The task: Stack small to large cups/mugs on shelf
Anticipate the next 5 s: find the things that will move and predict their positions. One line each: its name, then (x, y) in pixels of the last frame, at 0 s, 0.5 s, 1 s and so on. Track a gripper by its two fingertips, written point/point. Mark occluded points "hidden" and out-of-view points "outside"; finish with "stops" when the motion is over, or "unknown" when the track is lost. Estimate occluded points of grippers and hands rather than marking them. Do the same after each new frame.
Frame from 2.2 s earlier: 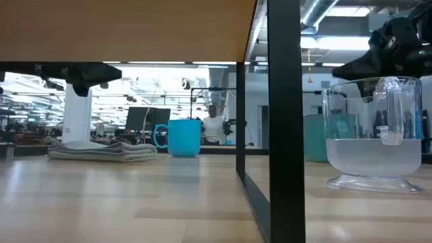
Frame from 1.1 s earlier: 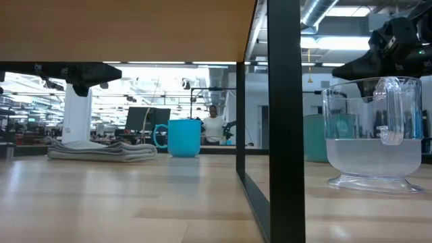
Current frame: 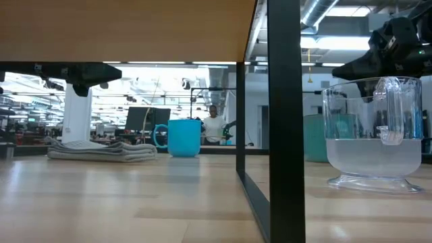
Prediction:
robot's right gripper: (333, 72)/(333, 74) (333, 72)/(333, 74) (333, 72)/(333, 74) (333, 72)/(333, 74) (333, 72)/(333, 74) (333, 72)/(333, 74) (334, 71)/(332, 75) (334, 68)/(331, 78) (338, 25)/(333, 38) outside outside

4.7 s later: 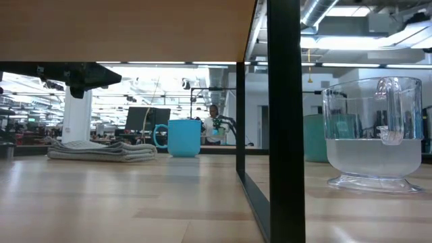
robot's right gripper: outside outside outside outside outside outside (309, 35)/(309, 42) (313, 80)/(317, 83) (312, 110)/(315, 110) (308, 114)/(311, 114) (312, 122)/(316, 122)

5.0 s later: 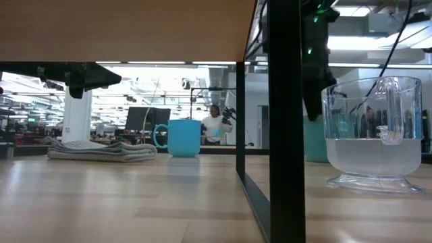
large teal mug: (324, 138) (324, 138) (323, 137) (316, 120) (297, 74) (283, 26) (257, 3) hidden hidden hidden hidden
robot's right gripper: (312, 122)/(316, 122) (319, 143)/(321, 142) (319, 143)/(319, 143) (311, 126)/(311, 126) (291, 73)/(291, 74) (279, 16)/(279, 18) outside outside outside outside outside

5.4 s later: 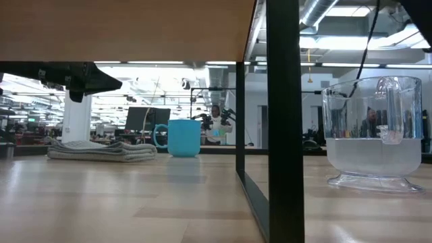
large teal mug: hidden (187, 82) (185, 122) (181, 125) (176, 129) (172, 132) stops
robot's right gripper: (185, 12)/(187, 15) (170, 70)/(172, 73) (168, 110)/(171, 111) (173, 116)/(175, 118) (150, 104)/(159, 113) (144, 100)/(160, 114) (143, 66)/(156, 83) (167, 0)/(168, 4) outside (239, 30)/(239, 30) (272, 53)/(272, 53)

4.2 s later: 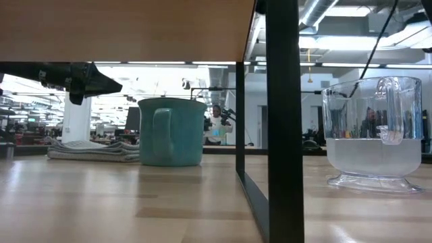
robot's left gripper: (122, 86)/(123, 85) (122, 86)/(123, 85) (122, 86)/(123, 85) (122, 86)/(123, 85) (123, 84)/(124, 82) (124, 72)/(125, 70) (126, 57)/(124, 54) (126, 59)/(125, 54) (126, 64)/(125, 52) (126, 48)/(124, 35) (133, 36)/(132, 23)
robot's right gripper: (228, 16)/(228, 16) (253, 43)/(253, 43) (286, 57)/(286, 57) (305, 59)/(305, 60) (307, 66)/(307, 67) (307, 68)/(307, 70) stops

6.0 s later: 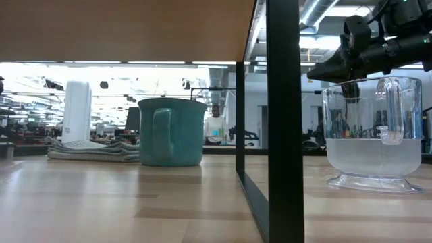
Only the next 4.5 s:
large teal mug: (172, 132) (172, 132) (169, 131) (167, 132) (167, 132) (162, 132) (149, 131) (162, 118) (177, 76) (189, 42)
robot's left gripper: (171, 49)/(171, 38) (171, 89)/(171, 81) (171, 104)/(171, 98) (174, 102)/(175, 97) (174, 102)/(173, 99) (168, 124)/(167, 122) (170, 121)/(170, 121) (172, 110)/(172, 109) (184, 78)/(184, 78) (183, 32)/(183, 32)

